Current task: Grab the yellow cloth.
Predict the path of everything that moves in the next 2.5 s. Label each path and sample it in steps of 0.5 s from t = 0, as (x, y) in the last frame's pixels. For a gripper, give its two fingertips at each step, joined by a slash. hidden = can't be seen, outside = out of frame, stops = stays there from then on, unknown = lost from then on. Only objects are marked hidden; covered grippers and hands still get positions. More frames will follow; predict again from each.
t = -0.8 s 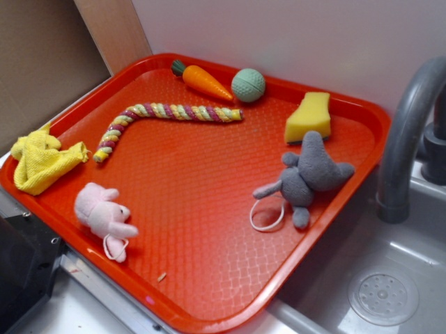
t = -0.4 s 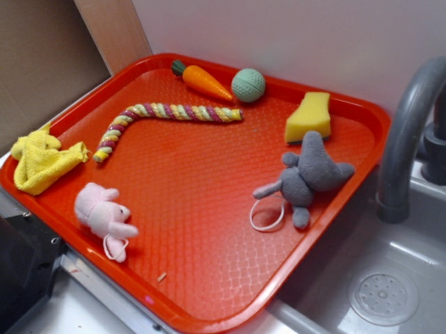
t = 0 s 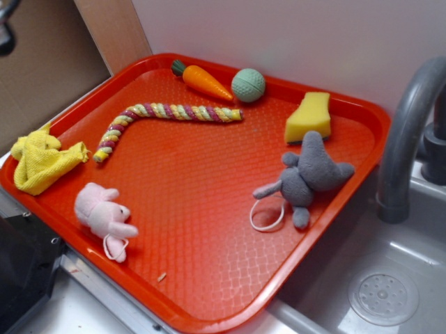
robot's right gripper: outside/(3, 42) outside (36, 132)/(45, 154) (53, 144)/(65, 164) (54, 151)/(61, 162) (48, 141)/(52, 148)

